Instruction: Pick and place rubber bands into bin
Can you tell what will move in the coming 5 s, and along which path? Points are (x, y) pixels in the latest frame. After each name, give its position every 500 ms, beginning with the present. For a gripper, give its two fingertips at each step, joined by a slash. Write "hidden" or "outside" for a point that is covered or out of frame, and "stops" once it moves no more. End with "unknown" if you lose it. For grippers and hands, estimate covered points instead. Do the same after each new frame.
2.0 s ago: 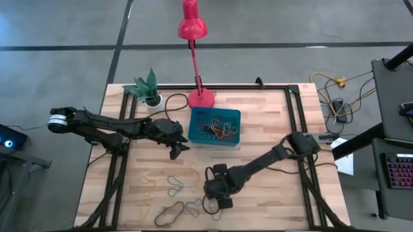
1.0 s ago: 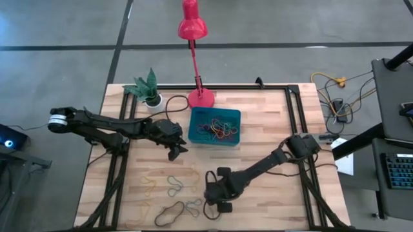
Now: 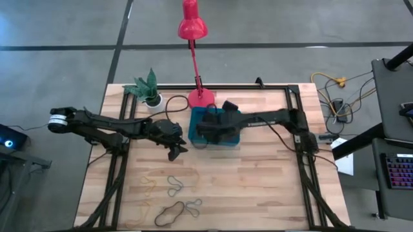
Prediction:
yellow rubber band: (196, 177) (196, 177) (196, 177) (196, 177) (196, 177) (198, 167) (210, 131) (208, 132) stops
robot's left gripper: (187, 143)/(188, 149) (187, 143)/(188, 149) (187, 154)/(184, 162) (200, 169)/(195, 175) (200, 171)/(197, 175) (189, 169)/(189, 169) (208, 114)/(208, 114) (213, 127)/(212, 128) (203, 126)/(202, 134) (176, 163)/(178, 171) (178, 174)/(184, 179)
robot's right gripper: (220, 117)/(220, 117) (222, 140)/(223, 133) (228, 175)/(228, 166) (242, 191)/(242, 182) (247, 192)/(247, 183) (246, 190)/(246, 181) (246, 186)/(247, 178) (246, 186)/(248, 178) (247, 184)/(249, 176) (247, 180)/(247, 172) (255, 166)/(256, 158)

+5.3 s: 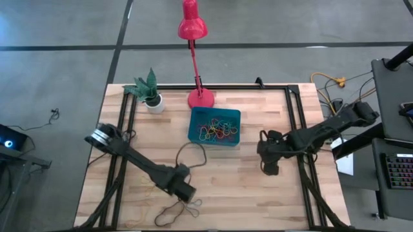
robot's left gripper: (176, 184)/(183, 190) (177, 190)/(182, 194) (179, 191)/(180, 193) (200, 165)/(200, 165) (212, 118)/(212, 118) (213, 123)/(216, 126) (194, 162)/(195, 170) (182, 198)/(185, 205) (178, 210)/(180, 217) (173, 208)/(176, 216) (172, 205)/(173, 207)
robot's right gripper: (263, 160)/(264, 152) (260, 157)/(261, 149) (259, 157)/(262, 150) (257, 157)/(260, 150) (254, 153)/(257, 147) (250, 157)/(253, 150) (249, 158)/(250, 150) (246, 162)/(247, 154) stops

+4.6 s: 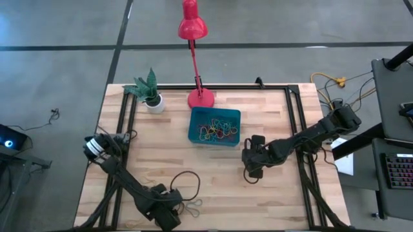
black rubber band: (170, 214) (170, 214) (187, 188) (207, 141) (206, 129) stops
gray rubber band: (194, 208) (194, 208) (194, 208) (194, 208) (194, 208) (194, 208) (194, 208) hidden (194, 208) (194, 208) (185, 189)
robot's left gripper: (173, 208)/(176, 215) (173, 205)/(173, 206) (192, 177)/(192, 177) (212, 130)/(212, 130) (210, 115)/(211, 115) (205, 142)/(207, 148) (192, 190)/(192, 197) (198, 201)/(199, 208) (190, 204)/(190, 208) (186, 208)/(186, 208) (182, 196)/(182, 196)
robot's right gripper: (248, 160)/(249, 153) (245, 160)/(246, 152) (239, 161)/(240, 154) (240, 159)/(241, 151) (247, 152)/(250, 146) stops

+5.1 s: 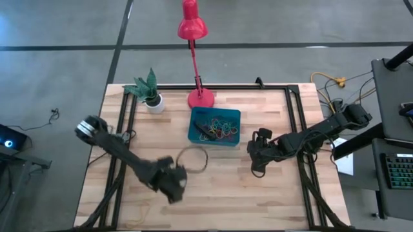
gray rubber band: (183, 185) (204, 125) (210, 132) stops
yellow rubber band: (148, 186) (148, 186) (148, 186) (148, 186) hidden hidden hidden hidden hidden (208, 131) (206, 132)
robot's left gripper: (181, 183)/(181, 183) (204, 117)/(204, 117) (197, 130)/(199, 133) (176, 155)/(178, 163) (154, 181)/(155, 190) (152, 181)/(153, 187) (153, 185)/(153, 185) (188, 154)/(188, 154) (204, 120)/(204, 121) (200, 137)/(202, 144) (151, 190)/(156, 197)

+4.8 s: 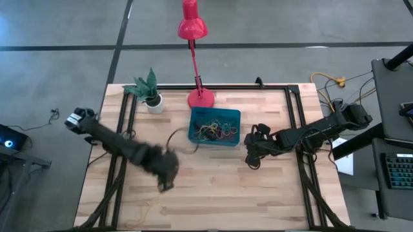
yellow rubber band: (139, 216) (139, 216) (139, 216) (139, 215) (152, 203) (180, 165) (208, 130) (215, 129) stops
robot's left gripper: (169, 168)/(172, 176) (138, 211)/(144, 216) (142, 211)/(148, 215) (144, 211)/(147, 212) (163, 207)/(163, 207) (185, 156)/(185, 156) (206, 118)/(206, 118) (217, 121)/(221, 124) (207, 133)/(207, 137) (181, 140)/(176, 148) (164, 145)/(157, 154)
robot's right gripper: (246, 147)/(248, 140) (242, 147)/(244, 140) (241, 148)/(243, 141) (241, 150)/(244, 143) (241, 149)/(243, 143) (241, 149)/(243, 143) (242, 149)/(245, 143) (242, 153)/(245, 147) (241, 157)/(242, 149) (262, 147)/(260, 142) (268, 140)/(267, 134)

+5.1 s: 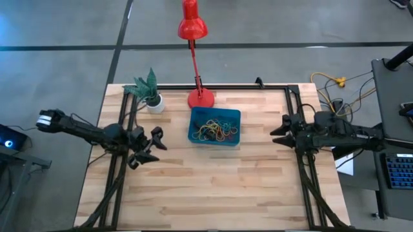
robot's left gripper: (163, 147)/(155, 156) (160, 153)/(152, 162) (165, 157)/(158, 165) (157, 139)/(150, 149) (141, 130)/(134, 141) (156, 124)/(156, 134) (162, 134)/(160, 143) (164, 135)/(162, 145) stops
robot's right gripper: (271, 141)/(269, 135) (269, 143)/(266, 136) (262, 147)/(260, 141) (265, 145)/(263, 139) (264, 148)/(261, 141) (263, 148)/(260, 141) (263, 148)/(260, 141) (263, 148)/(260, 141) (268, 151)/(265, 143) (266, 147)/(264, 139) (265, 148)/(263, 140)

